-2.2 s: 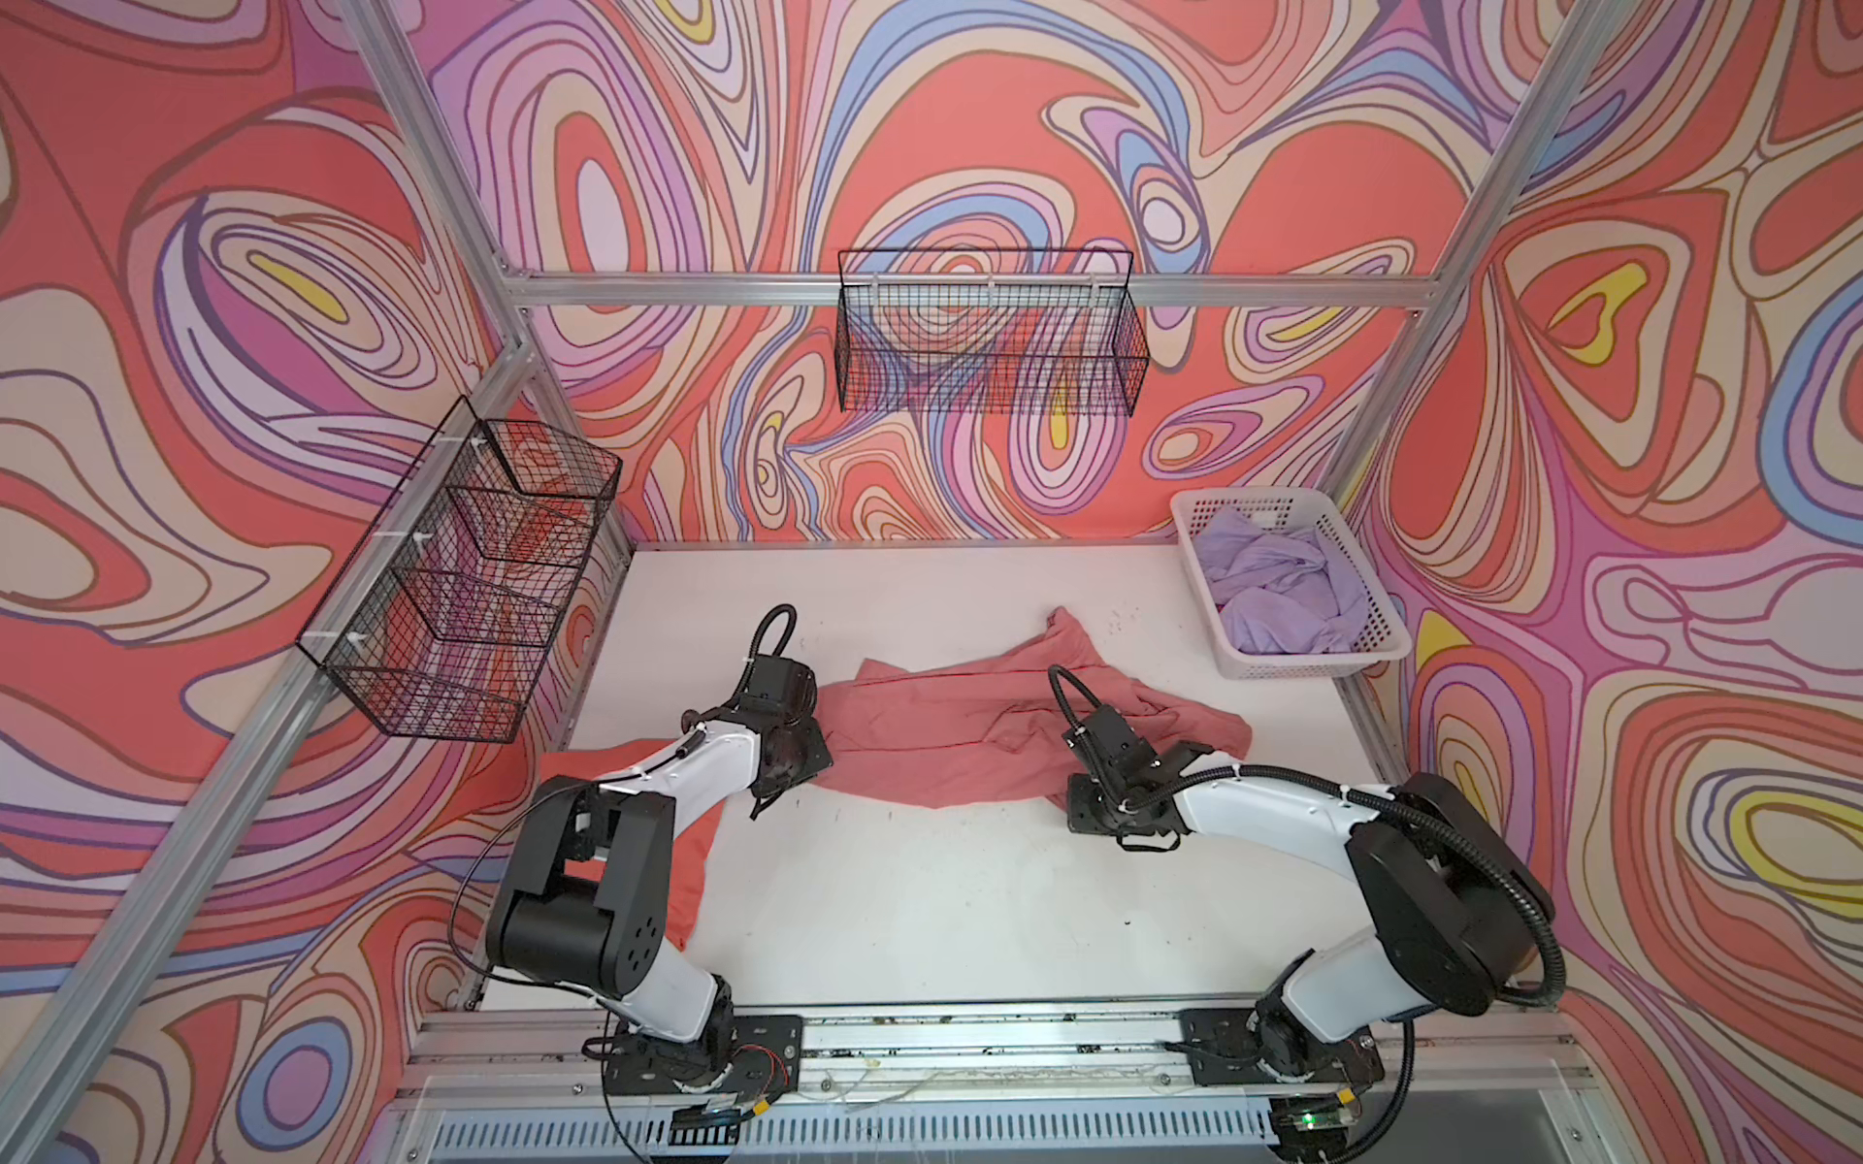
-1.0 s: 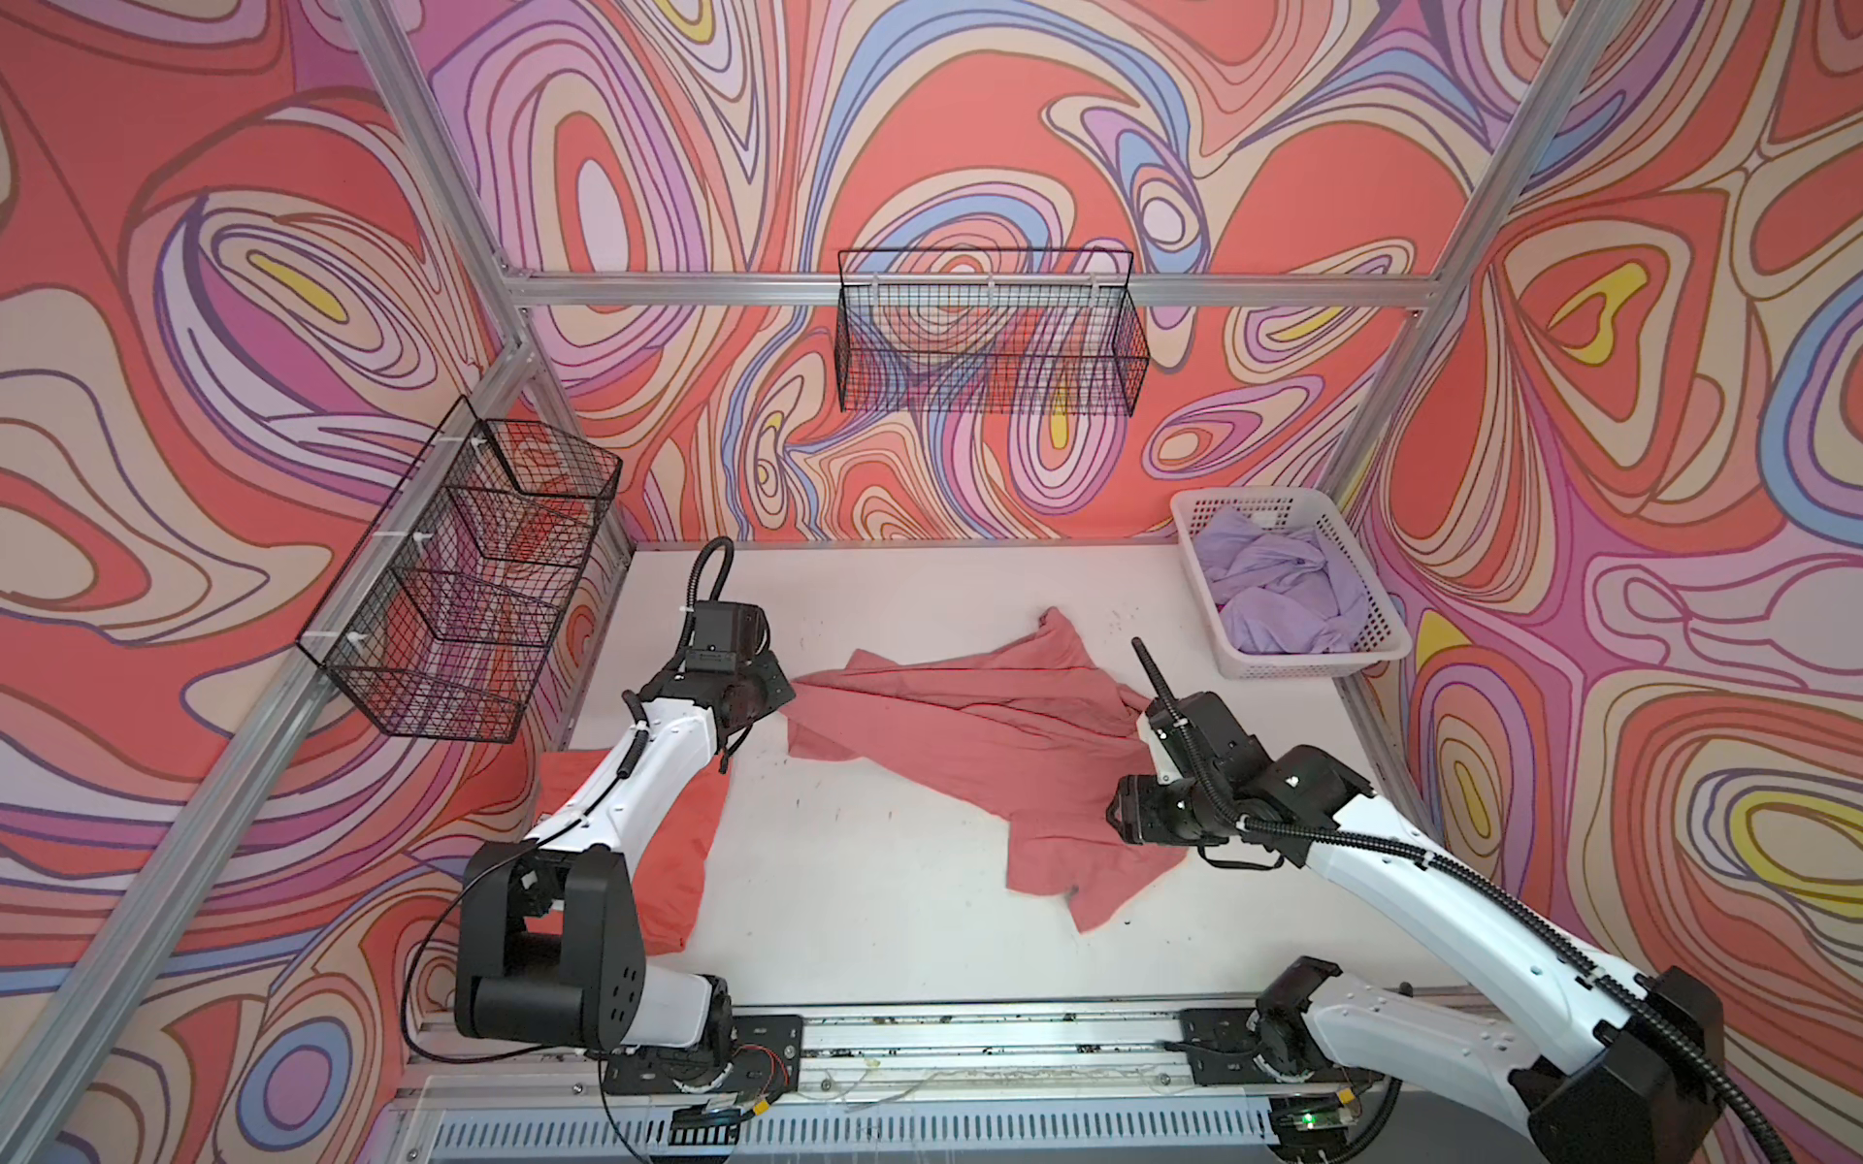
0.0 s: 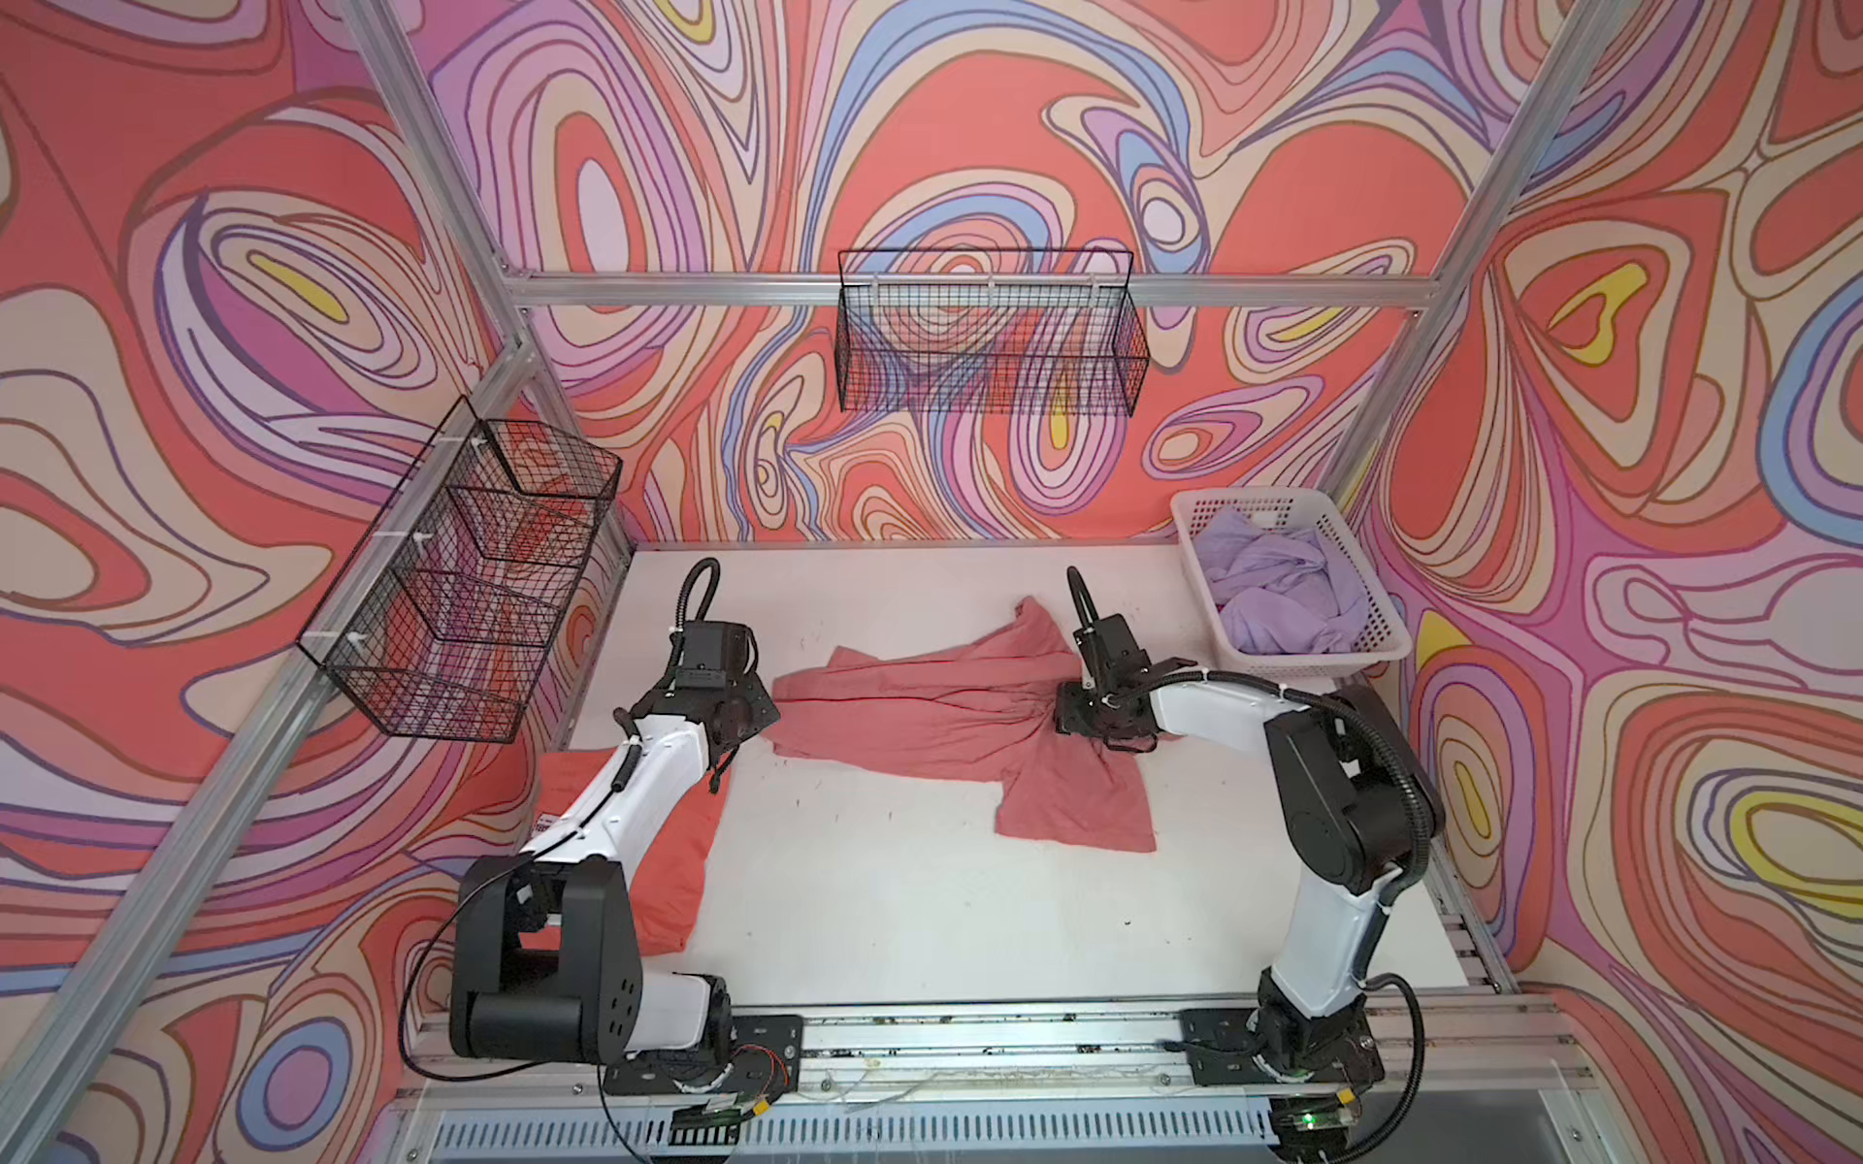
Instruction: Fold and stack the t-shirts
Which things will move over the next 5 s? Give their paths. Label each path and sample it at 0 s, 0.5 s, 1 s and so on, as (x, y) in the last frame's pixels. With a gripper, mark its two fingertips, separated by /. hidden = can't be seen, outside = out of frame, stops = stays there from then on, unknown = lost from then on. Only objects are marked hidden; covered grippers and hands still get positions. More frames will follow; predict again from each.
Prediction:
pink t-shirt: (1001, 730) (1010, 730) (1011, 730) (1013, 730) (1010, 728) (984, 667) (978, 585) (977, 579) (969, 561) (987, 450) (992, 445)
robot's left gripper: (744, 713)/(744, 713) (741, 713)/(741, 713) (747, 717)/(747, 716) (748, 717)/(748, 716) (755, 717)/(755, 717) (753, 629)/(753, 629) (709, 472)/(709, 472) (602, 332)/(602, 331) (692, 307)/(692, 307) (666, 213)/(666, 213) (652, 404)/(652, 404)
robot's right gripper: (1056, 716)/(1092, 720) (1113, 773)/(1158, 780) (1138, 843)/(1166, 850) (1142, 849)/(1148, 851) (1133, 823)/(1133, 823) (1185, 590)/(1185, 590) (1301, 412)/(1301, 412) (1399, 298)/(1399, 298) (1293, 234)/(1293, 234) (1308, 140)/(1308, 140) (1279, 353)/(1279, 353)

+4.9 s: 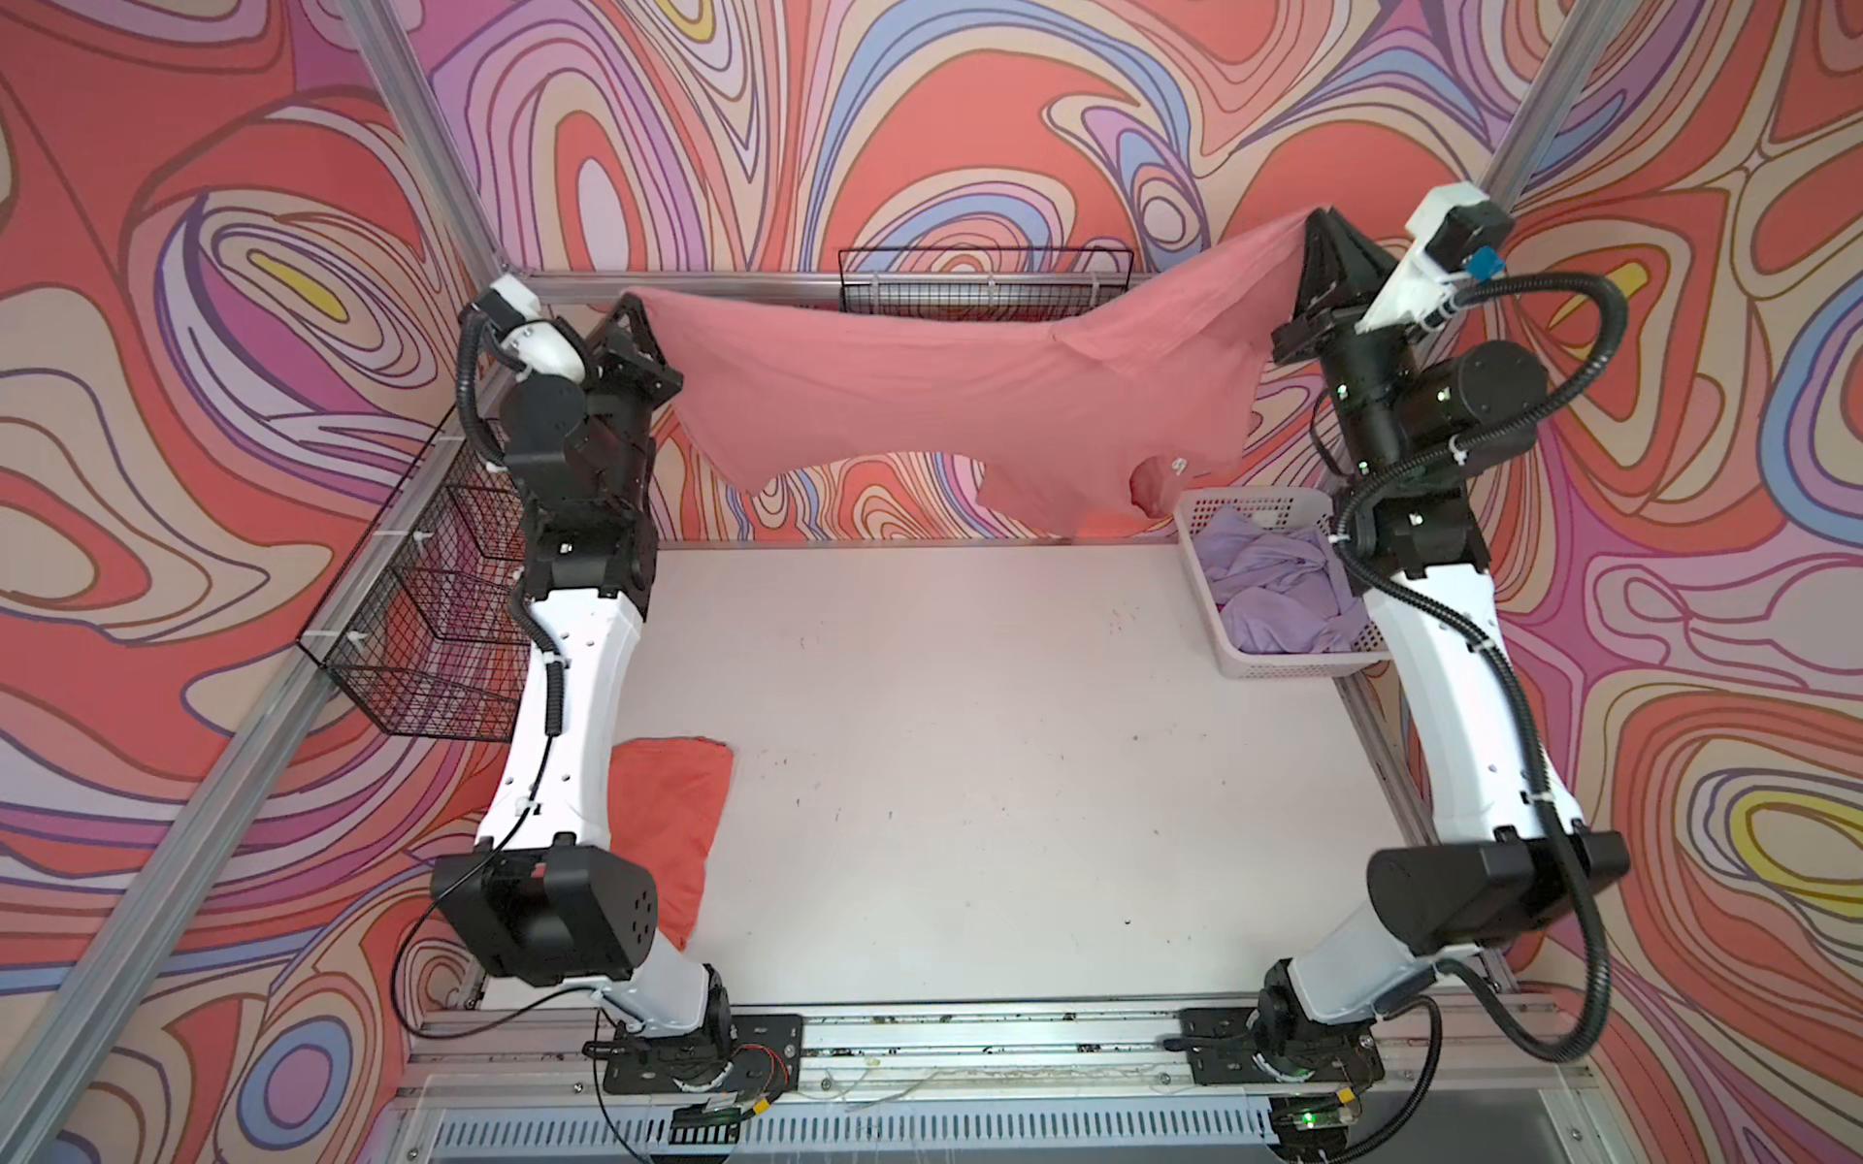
pink t-shirt: (996, 390) (981, 596) (980, 689) (984, 712) (982, 722) (981, 735) (981, 754) stops
robot's left gripper: (635, 300)/(635, 300) (731, 662)/(731, 662) (747, 768)/(747, 768) (726, 851)/(726, 851) (714, 857)/(714, 857) (702, 863)/(702, 863) (676, 890)/(715, 836) (757, 780)/(799, 746) (812, 654)/(851, 632) (820, 663)/(860, 640) (824, 691)/(861, 668)
robot's right gripper: (1314, 215)/(1314, 215) (1223, 627)/(1223, 627) (1209, 729)/(1209, 729) (1210, 834)/(1210, 834) (1220, 846)/(1220, 846) (1222, 890)/(1222, 890) (1214, 878)/(1251, 913) (1130, 759)/(1168, 776) (1076, 611)/(1112, 621) (1070, 615)/(1106, 623) (1098, 652)/(1138, 655)

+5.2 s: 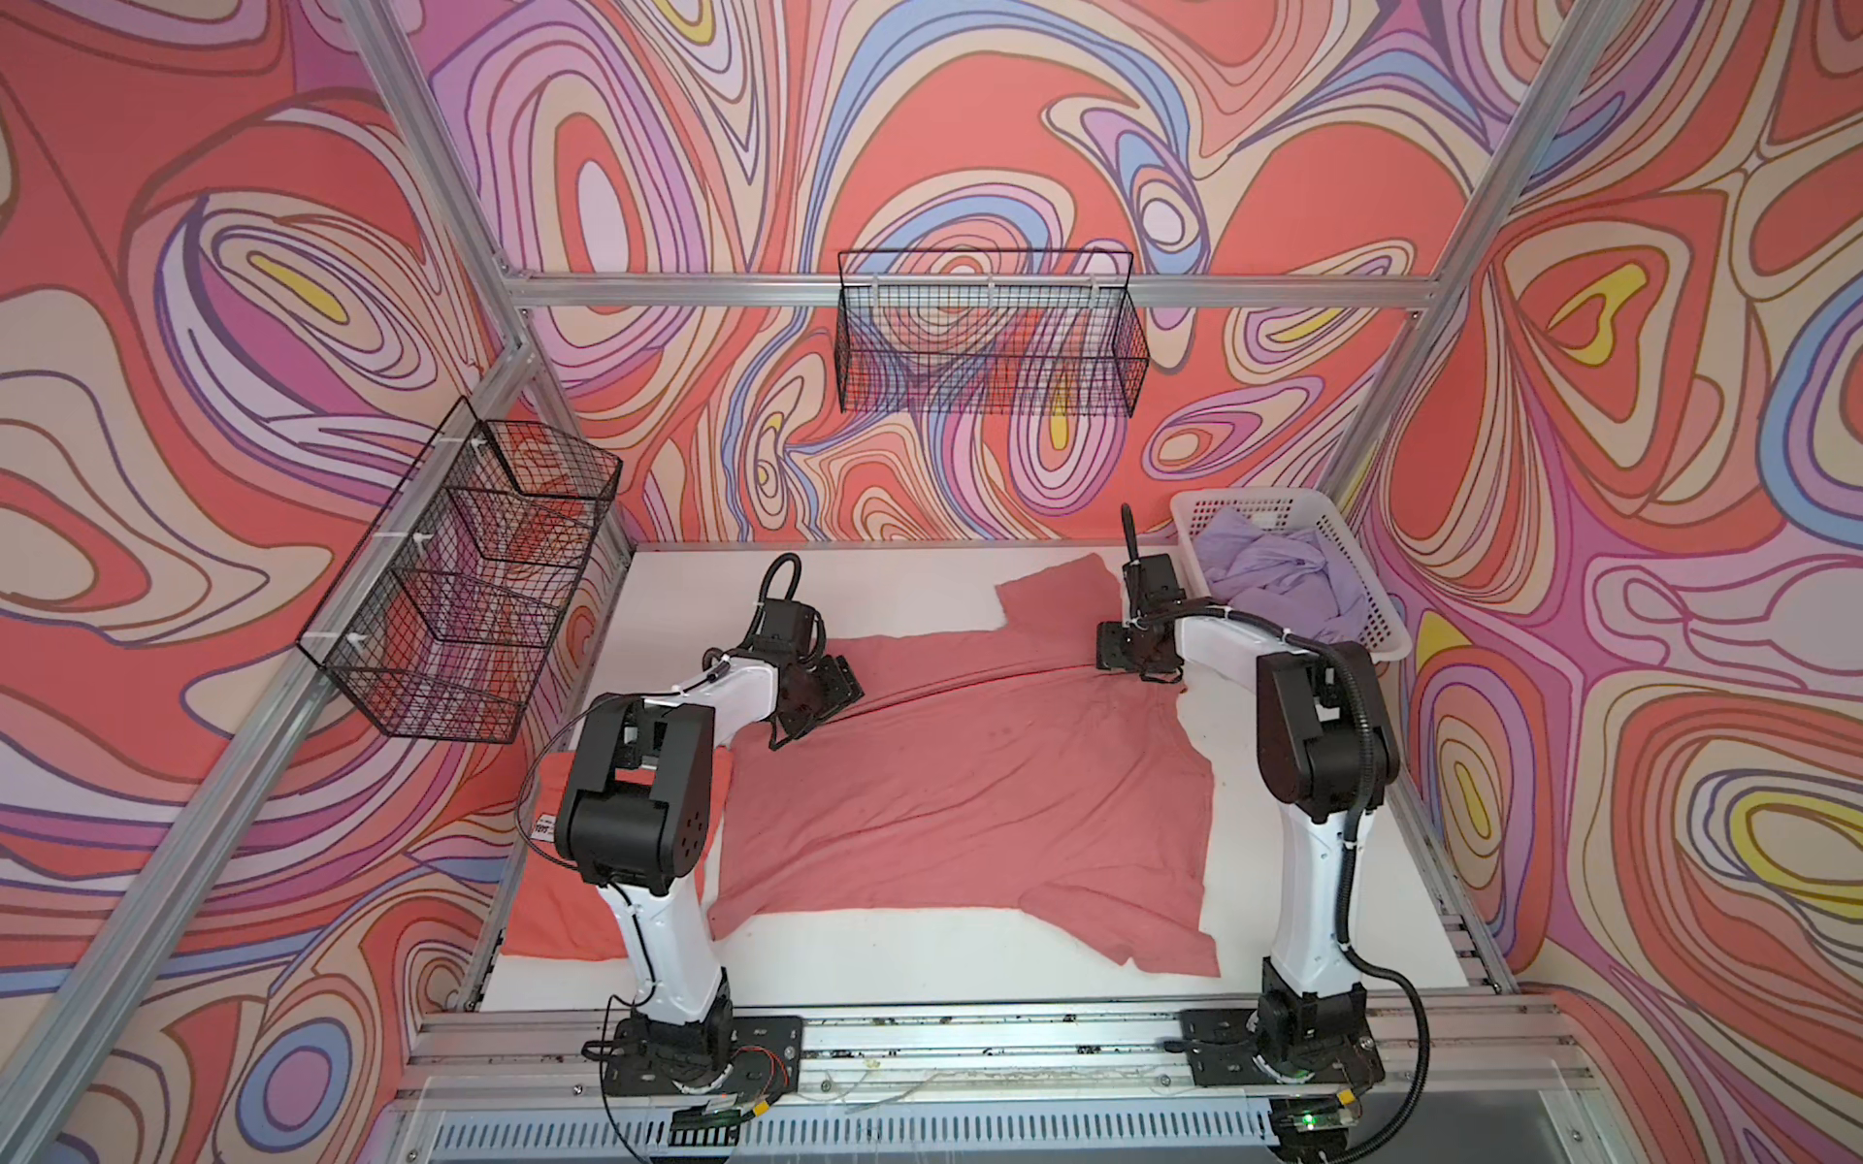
pink t-shirt: (984, 768) (988, 783) (990, 786) (990, 801) stops
robot's left gripper: (822, 717)/(859, 692) (827, 725)/(866, 697) (836, 699)/(874, 674) (828, 724)/(867, 699) (814, 748)/(855, 721) (824, 720)/(865, 691) (824, 719)/(865, 689) (823, 722)/(865, 691) (820, 725)/(862, 694) (751, 681)/(794, 654) (754, 680)/(783, 665)
robot's right gripper: (1100, 655)/(1140, 658) (1119, 685)/(1161, 689) (1096, 646)/(1137, 651) (1097, 688)/(1139, 692) (1078, 691)/(1120, 692) (1086, 607)/(1122, 610) (1099, 599)/(1125, 602) (1095, 596)/(1111, 598) (1103, 598)/(1103, 598) (1125, 592)/(1125, 592) (1147, 577)/(1147, 577)

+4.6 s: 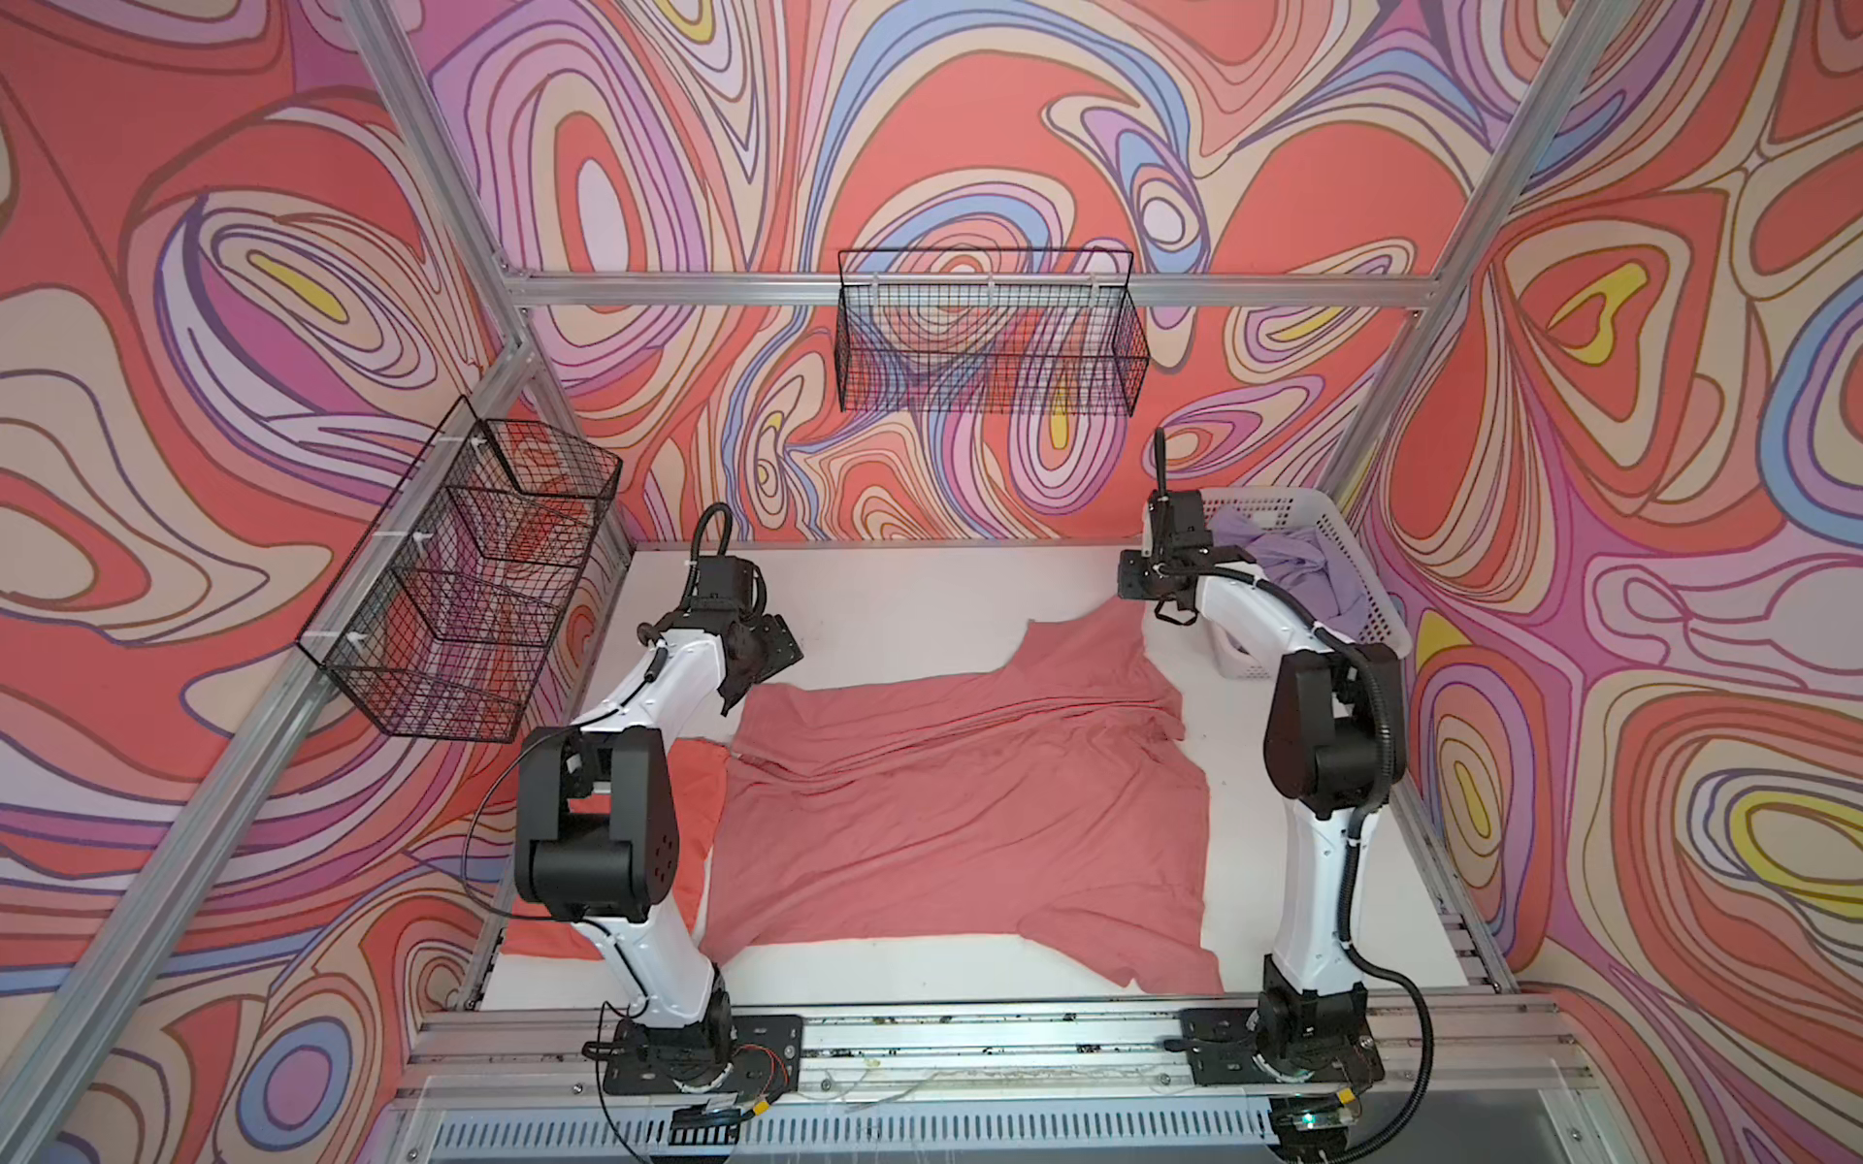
pink t-shirt: (981, 809) (981, 803) (981, 803) (981, 803) (981, 803) (976, 759) (982, 734) (984, 749) (982, 770) stops
robot's left gripper: (750, 675)/(791, 650) (748, 679)/(772, 666) (744, 683)/(761, 673) (746, 684)/(756, 678) (756, 681)/(756, 680) (761, 576)/(761, 576) (774, 551)/(774, 551) (785, 573)/(785, 573) (786, 612)/(786, 612) (785, 653)/(785, 653) (781, 655)/(781, 655)
robot's right gripper: (1138, 577)/(1138, 577) (1147, 577)/(1147, 577) (1147, 577)/(1147, 577) (1145, 577)/(1145, 577) (1145, 577)/(1145, 577) (1184, 518)/(1184, 518) (1199, 486)/(1199, 486) (1181, 551)/(1181, 551) (1208, 580)/(1208, 580) (1206, 670)/(1206, 670) (1208, 700)/(1208, 700)

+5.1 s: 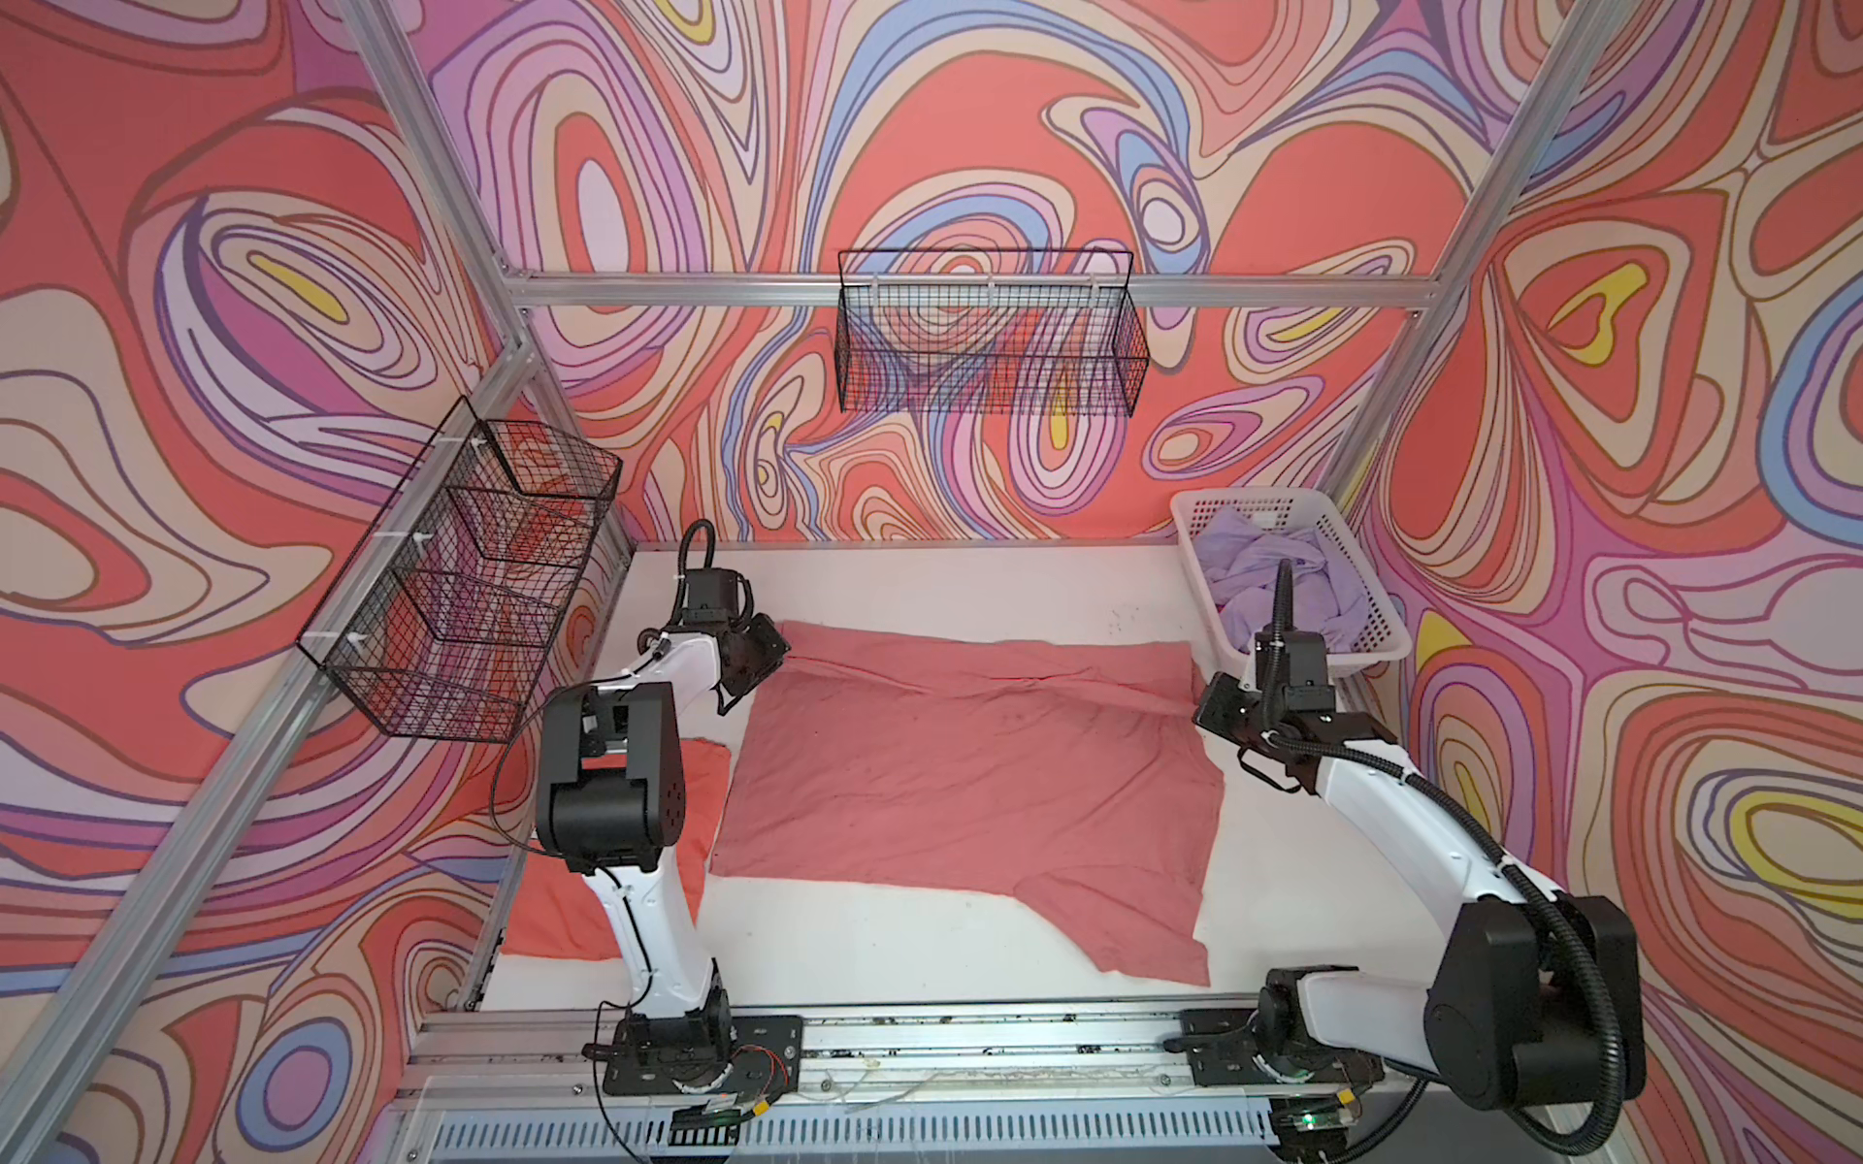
robot's left gripper: (779, 655)/(780, 655) (778, 655)/(778, 655) (778, 655)/(778, 655) (772, 583)/(772, 583) (778, 646)/(778, 646) (777, 662)/(778, 662) (777, 665)/(777, 665) (776, 678)/(776, 678) (772, 676)/(772, 676) (760, 690)/(776, 675) (768, 675)/(800, 650)
robot's right gripper: (1209, 703)/(1209, 703) (1211, 721)/(1211, 721) (1214, 701)/(1214, 701) (1218, 634)/(1218, 634) (1230, 641)/(1230, 641) (1207, 732)/(1207, 732) (1192, 748)/(1192, 748) (1206, 755)/(1206, 755) (1214, 758)/(1214, 758) (1210, 770)/(1213, 771) (1158, 737)/(1191, 751)

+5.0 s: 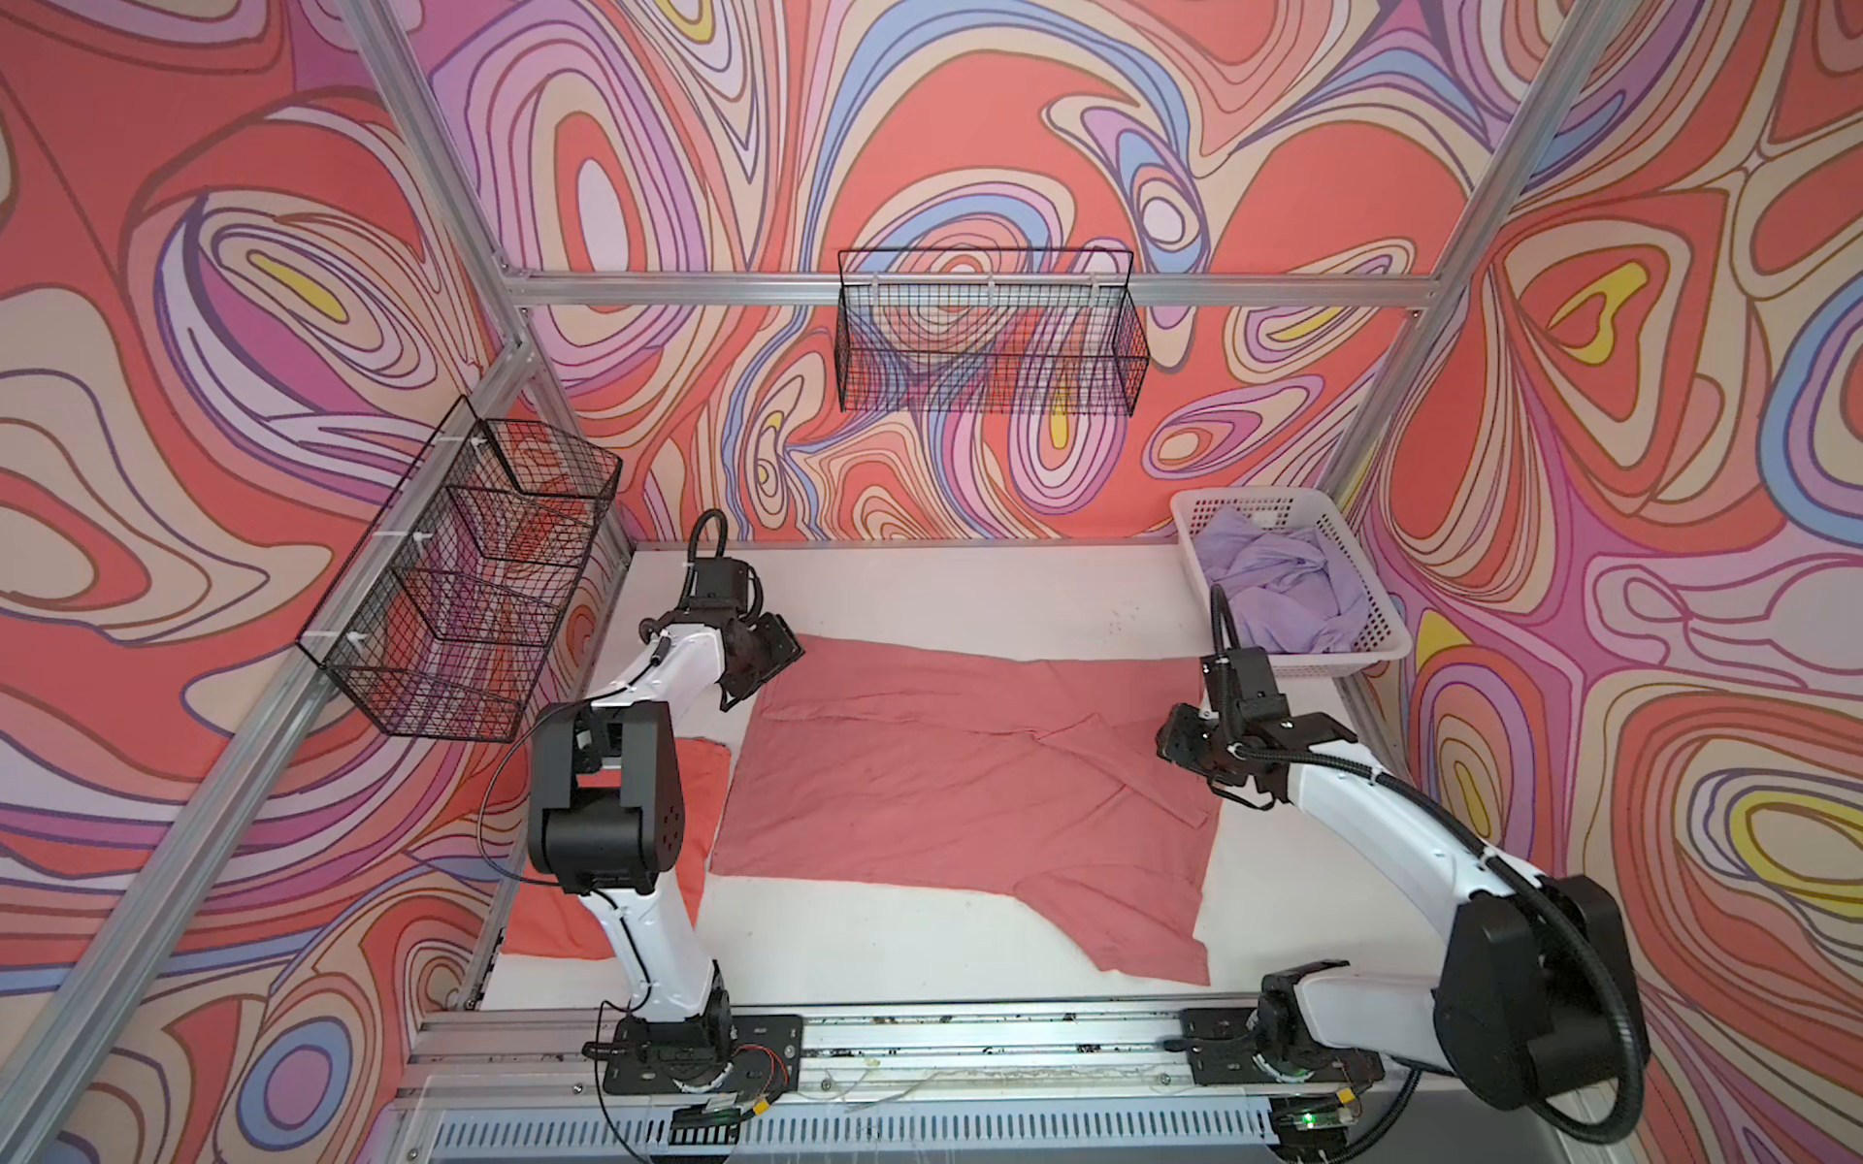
robot's left gripper: (768, 675)/(800, 650) (821, 675)/(853, 654) (820, 679)/(853, 657) (819, 683)/(852, 662) (819, 684)/(852, 662) (819, 684)/(853, 662) (820, 684)/(853, 662) (826, 642)/(859, 622) (809, 655)/(837, 636) (780, 665)/(809, 644) (781, 664)/(809, 643)
robot's right gripper: (1158, 737)/(1191, 751) (1082, 699)/(1117, 708) (1067, 717)/(1101, 725) (1053, 742)/(1087, 748) (1030, 773)/(1068, 775) (1029, 777)/(1066, 777) (1025, 789)/(1062, 790) (1093, 687)/(1132, 694) (1105, 652)/(1142, 660) (1098, 650)/(1132, 659) (1128, 652)/(1162, 661)

